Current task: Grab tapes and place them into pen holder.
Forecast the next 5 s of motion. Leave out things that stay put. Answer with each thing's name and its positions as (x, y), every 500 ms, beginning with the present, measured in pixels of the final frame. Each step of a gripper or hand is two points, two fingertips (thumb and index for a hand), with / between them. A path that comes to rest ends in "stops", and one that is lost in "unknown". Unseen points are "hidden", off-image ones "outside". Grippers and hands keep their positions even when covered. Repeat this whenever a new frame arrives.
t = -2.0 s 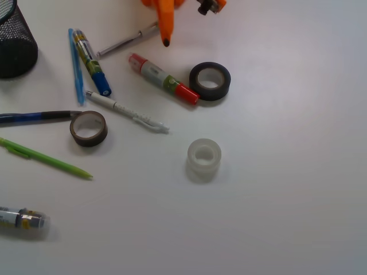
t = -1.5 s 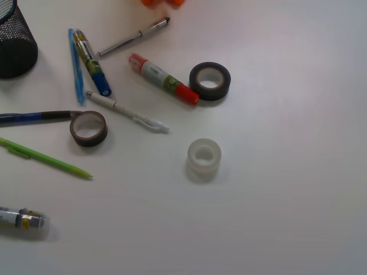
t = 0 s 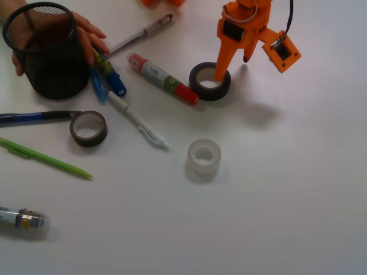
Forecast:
black tape roll: (210, 81) (224, 77) (202, 55) (68, 0) (53, 3) (48, 7) (63, 62) (67, 75) stops
black mesh pen holder: (48, 50) (57, 50) stops
light blue pen: (91, 69) (100, 67) stops
blue-capped marker: (104, 65) (112, 62) stops
orange gripper: (218, 80)/(245, 62) (230, 76)/(248, 64) (240, 66)/(248, 58) outside (59, 6)/(75, 9) (60, 11)/(76, 13) (37, 10)/(81, 16) (131, 25)/(160, 33) (194, 91)/(207, 75) (213, 143)/(222, 111) (205, 147)/(217, 119)
human hand: (19, 74)/(91, 63) (7, 57)/(86, 36) outside outside outside outside outside outside outside outside outside

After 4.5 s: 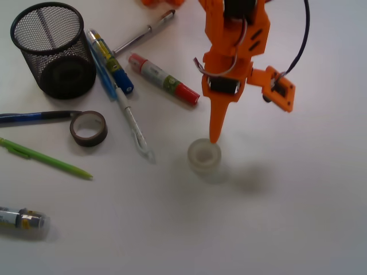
clear tape roll: (204, 156) (204, 156) (205, 136) (225, 122) (194, 101) (89, 29) (56, 28) (68, 56) (72, 65) hidden hidden
orange gripper: (213, 143)/(222, 111) (205, 147)/(217, 119) (206, 140)/(213, 123) (226, 121)/(229, 112) (194, 103)/(200, 93) (93, 28)/(108, 21) (46, 18)/(71, 17) (26, 24)/(77, 24) (30, 46)/(87, 49) (50, 103)/(102, 90) (55, 127)/(107, 108)

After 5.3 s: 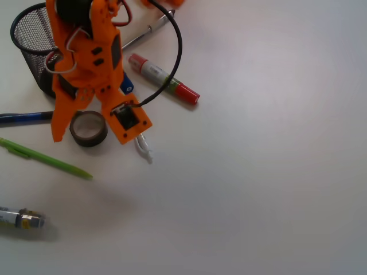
brown tape roll: (88, 129) (92, 126) (96, 123) (93, 124) (93, 124) (93, 124) (93, 124) (93, 124) (106, 125) (94, 100) (37, 4)
orange gripper: (57, 142)/(110, 119) (74, 133)/(118, 116) (87, 129)/(123, 114) (79, 126)/(116, 112) (78, 123)/(116, 109) (76, 119)/(116, 107) (84, 122)/(119, 110) (91, 126)/(121, 115) (112, 124)/(122, 117) (108, 96)/(115, 92) (52, 4)/(64, 9)

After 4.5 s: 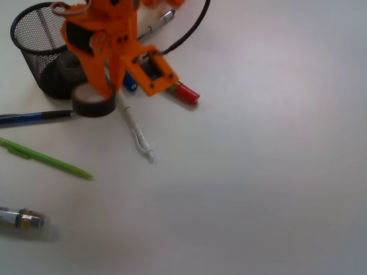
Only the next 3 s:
brown tape roll: (94, 100) (37, 4) (39, 17) (44, 34) (49, 50) (51, 57) (51, 57)
orange gripper: (108, 96)/(115, 92) (52, 4)/(64, 9) (51, 17)/(63, 17) outside outside outside (135, 21)/(137, 21)

